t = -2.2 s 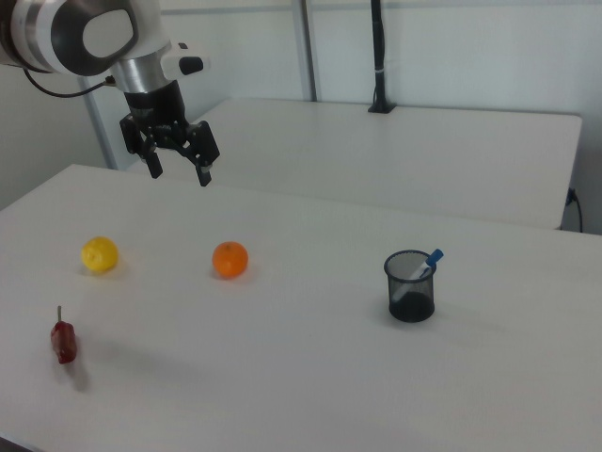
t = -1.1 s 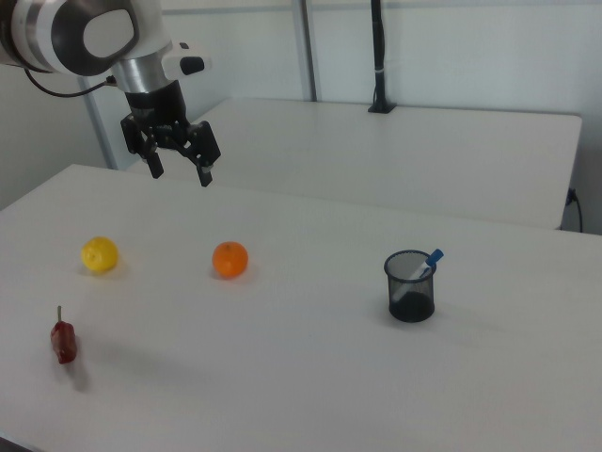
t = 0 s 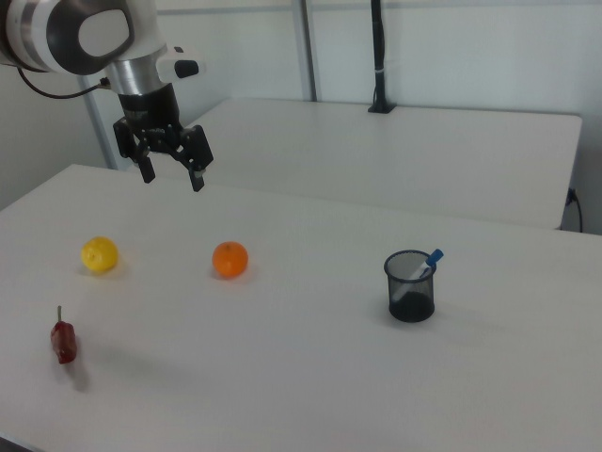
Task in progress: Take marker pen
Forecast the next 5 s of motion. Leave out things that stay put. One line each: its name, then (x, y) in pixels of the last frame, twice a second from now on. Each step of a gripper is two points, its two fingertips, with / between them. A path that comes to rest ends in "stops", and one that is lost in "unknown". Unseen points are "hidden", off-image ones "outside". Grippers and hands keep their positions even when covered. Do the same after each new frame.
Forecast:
blue and white marker pen: (418, 276) (418, 276) (418, 276) (418, 276) (418, 276) (418, 276) (419, 276) (420, 273) (421, 267) (421, 260) (406, 240)
gripper: (199, 188)/(154, 181) (243, 192)/(206, 178) (308, 202)/(280, 182) (359, 219)/(337, 195) (399, 239)/(382, 214) (430, 252)/(416, 231) (436, 264)/(425, 248) (439, 266)/(428, 250) (437, 263)/(432, 256) (439, 255)/(435, 249) (444, 208)/(440, 202)

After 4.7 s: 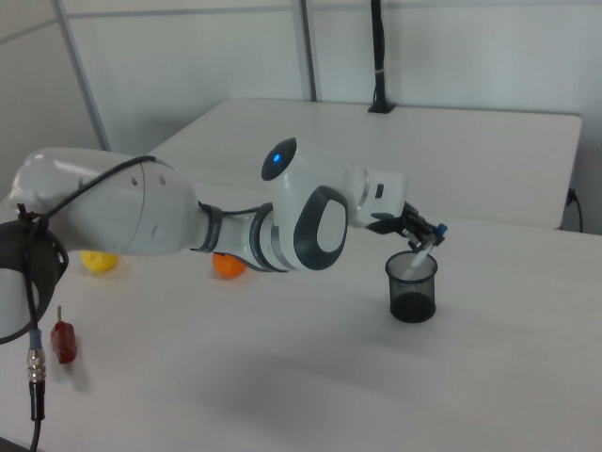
blue and white marker pen: (421, 257) (394, 227) (366, 197) (313, 194) (239, 215) (207, 241) (191, 270) (175, 298) (166, 304) (157, 308) (157, 308)
gripper: (441, 239)/(437, 234) (443, 188)/(439, 182) (408, 162)/(403, 157) (325, 174)/(322, 169) (258, 197)/(255, 193) (207, 226)/(202, 224) (197, 260)/(191, 259) (193, 283)/(187, 281) (191, 294)/(183, 292) (202, 290)/(174, 282) (199, 253)/(163, 243)

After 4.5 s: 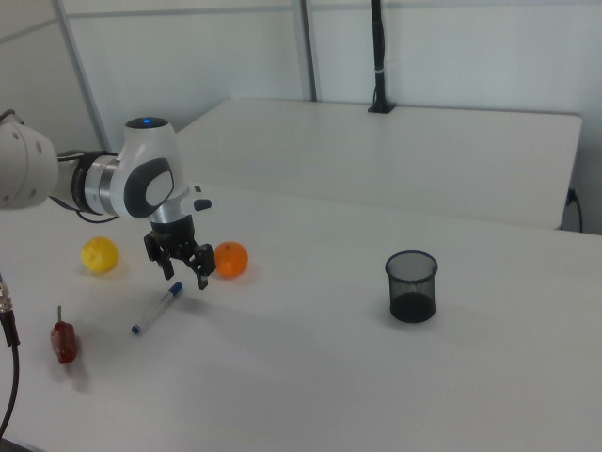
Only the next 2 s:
gripper: (203, 289)/(174, 281) (199, 250)/(163, 241) (179, 209)/(142, 198) (175, 185)/(136, 172) (200, 174)/(154, 167)

